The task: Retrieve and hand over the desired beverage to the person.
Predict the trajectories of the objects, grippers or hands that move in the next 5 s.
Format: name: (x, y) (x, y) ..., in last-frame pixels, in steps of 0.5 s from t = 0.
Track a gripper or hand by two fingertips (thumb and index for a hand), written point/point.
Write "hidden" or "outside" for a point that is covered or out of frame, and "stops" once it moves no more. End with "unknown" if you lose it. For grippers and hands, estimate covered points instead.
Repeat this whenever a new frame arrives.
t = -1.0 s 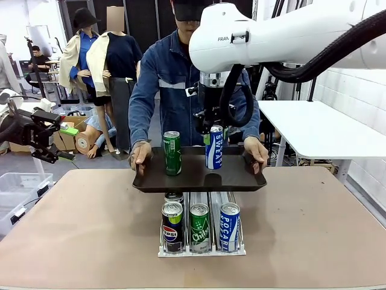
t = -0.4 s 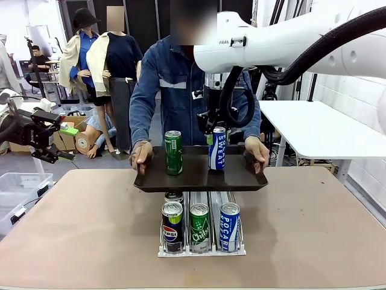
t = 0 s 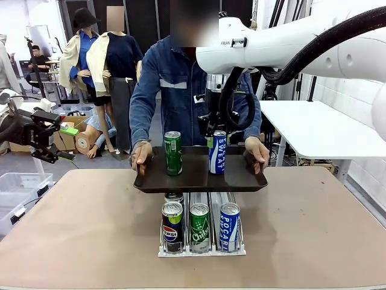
blue Pocari Sweat can: (218, 153) (217, 150) (216, 151) (216, 150) (217, 149) (217, 150) (218, 149) (216, 142) (229, 116) (248, 99) (265, 92)
green soda can: (173, 153) (175, 151) (176, 152) (176, 152) (176, 150) (176, 151) (176, 151) (177, 142) (194, 116) (226, 100) (259, 94)
dark serving tray: (201, 169) (202, 168) (202, 168) (202, 168) (203, 167) (202, 167) (203, 167) (202, 158) (215, 131) (239, 113) (262, 104)
hand on the left: (139, 163)/(134, 169) (140, 161)/(136, 168) (141, 161)/(136, 168) (141, 161)/(137, 168) (142, 159)/(137, 167) (141, 160)/(137, 167) (142, 159)/(138, 167) (143, 151)/(139, 158) (164, 124)/(162, 132) (205, 108)/(204, 118) (249, 104)/(248, 112)
hand on the right: (263, 161)/(266, 167) (264, 159)/(267, 165) (264, 160)/(267, 166) (264, 160)/(267, 165) (264, 159)/(267, 164) (264, 159)/(267, 165) (265, 159)/(268, 165) (262, 151)/(265, 156) (268, 122)/(271, 129) (273, 103)/(276, 109) (276, 94)/(278, 99)
robot's right gripper: (224, 144)/(211, 147) (224, 141)/(210, 144) (227, 134)/(206, 137) (229, 133)/(207, 137) (232, 133)/(209, 138) (232, 133)/(209, 138) (232, 133)/(209, 138) (243, 114)/(220, 114) (288, 111)/(266, 103) (322, 127)/(309, 110) (330, 139)/(332, 115)

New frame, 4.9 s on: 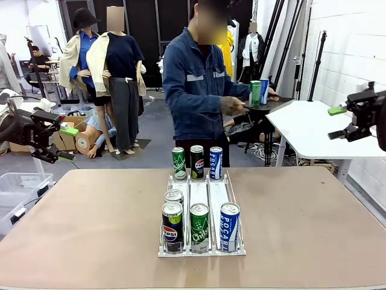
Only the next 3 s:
blue Pocari Sweat can: (264, 92) (273, 95) (283, 98) (296, 104) (304, 108) stops
green soda can: (255, 94) (273, 96) (290, 100) (305, 107) (314, 112) stops
dark serving tray: (259, 104) (274, 105) (289, 108) (301, 114) (308, 118) stops
hand on the left: (244, 104)/(243, 112) (269, 107)/(267, 113) (293, 110)/(290, 115) (310, 116)/(309, 121) (315, 120)/(315, 125) (302, 120)/(302, 126) (249, 144)/(253, 147)
hand on the right: (276, 94)/(278, 99) (276, 94)/(277, 98) (278, 95)/(279, 99) (287, 101)/(289, 105) outside (286, 105)/(288, 107) outside
robot's right gripper: (329, 136)/(328, 114) (332, 146)/(339, 122) (321, 147)/(323, 123) stops

